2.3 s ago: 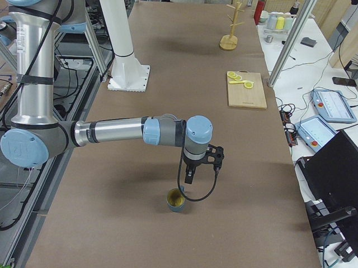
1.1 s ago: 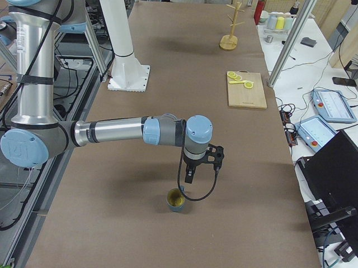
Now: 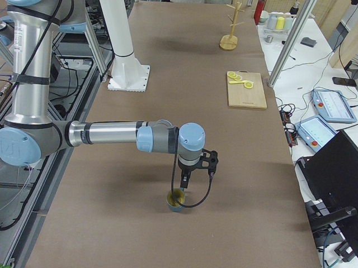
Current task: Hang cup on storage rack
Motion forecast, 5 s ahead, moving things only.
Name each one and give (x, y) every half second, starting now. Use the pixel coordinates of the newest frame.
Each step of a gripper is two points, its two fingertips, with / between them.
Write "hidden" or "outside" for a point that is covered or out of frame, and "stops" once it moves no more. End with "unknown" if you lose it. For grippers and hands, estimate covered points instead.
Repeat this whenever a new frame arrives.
robot's right gripper: (189, 163)/(185, 183) (182, 182)/(179, 202) (178, 188)/(174, 209) (176, 193)/(170, 213) (175, 195)/(170, 215) (175, 196)/(170, 216) (174, 197)/(168, 216) (174, 197)/(169, 216) (175, 206)/(174, 209) (190, 195)/(190, 196) (226, 172)/(226, 173)

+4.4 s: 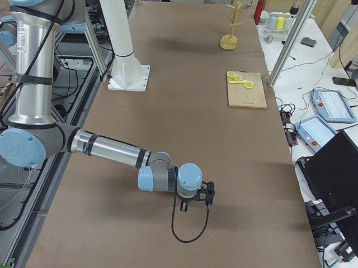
blue cup with yellow interior: hidden hidden (244, 126) (229, 102) (213, 78) (205, 73) (200, 74) stops
robot's left gripper: outside outside outside outside outside outside outside outside outside outside (210, 18)/(204, 19)
robot's right gripper: (185, 199)/(185, 200) (217, 180)/(217, 181) (248, 131)/(249, 132) (235, 91)/(236, 91) (215, 75)/(215, 76) (206, 72)/(206, 73) (203, 73)/(203, 73) (200, 73)/(202, 76) (203, 66)/(209, 74) (214, 62)/(219, 73) (219, 68)/(224, 80)

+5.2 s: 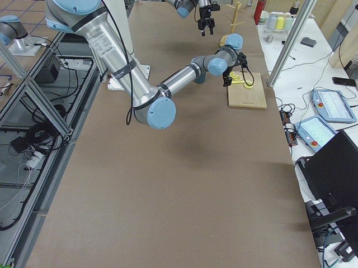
blue cup with yellow interior: (200, 75) (200, 75) (200, 75) (200, 75) (201, 75) (202, 74) (211, 63) (225, 44) (237, 21) (243, 9) (242, 9)
robot's left gripper: (211, 34)/(204, 36) (206, 55)/(197, 56) (201, 62)/(192, 63) (202, 65)/(192, 66) (202, 67)/(195, 68) (200, 68)/(198, 68) (206, 60)/(204, 60) (224, 40)/(222, 39) (233, 18)/(233, 16) (235, 4)/(235, 1) (233, 6)/(234, 3)

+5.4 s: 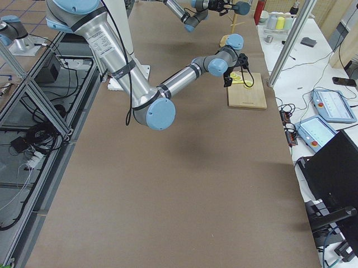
blue cup with yellow interior: (242, 8) (243, 9) (243, 10) (243, 10) (243, 11) (242, 13) stops
robot's left gripper: (234, 8)/(235, 5) (235, 10)/(235, 7) (236, 10)/(236, 7) (236, 10)/(237, 7) (235, 11)/(236, 8) (234, 12)/(235, 9) (233, 13)/(234, 9) (230, 16)/(233, 5) (229, 14)/(232, 1) (226, 9)/outside (222, 3)/outside

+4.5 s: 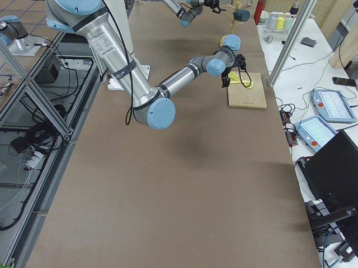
robot's left gripper: (226, 9)/outside (222, 2)/outside outside outside outside outside outside outside outside outside/(207, 1) outside
robot's right gripper: (219, 75)/(223, 87) (220, 78)/(224, 90) (220, 83)/(224, 95) (224, 91)/(227, 103) (229, 110)/(231, 124) (228, 144)/(229, 160) (218, 166)/(217, 184) (214, 171)/(211, 190) (209, 163)/(206, 182) (205, 161)/(201, 180) (204, 162)/(200, 181)

